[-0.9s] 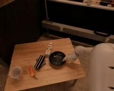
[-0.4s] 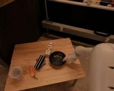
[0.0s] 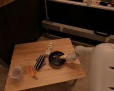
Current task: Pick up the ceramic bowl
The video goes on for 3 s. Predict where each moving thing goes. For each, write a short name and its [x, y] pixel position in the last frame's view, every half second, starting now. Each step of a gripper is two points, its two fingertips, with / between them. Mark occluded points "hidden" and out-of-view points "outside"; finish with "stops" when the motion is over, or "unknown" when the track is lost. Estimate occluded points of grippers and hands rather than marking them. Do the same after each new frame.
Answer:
robot's right gripper: [60, 58]/[69, 64] [60, 58]/[69, 64] [61, 58]/[69, 64] [63, 60]/[66, 62] [63, 61]/[64, 62] [63, 61]/[64, 62] [63, 60]/[64, 61]

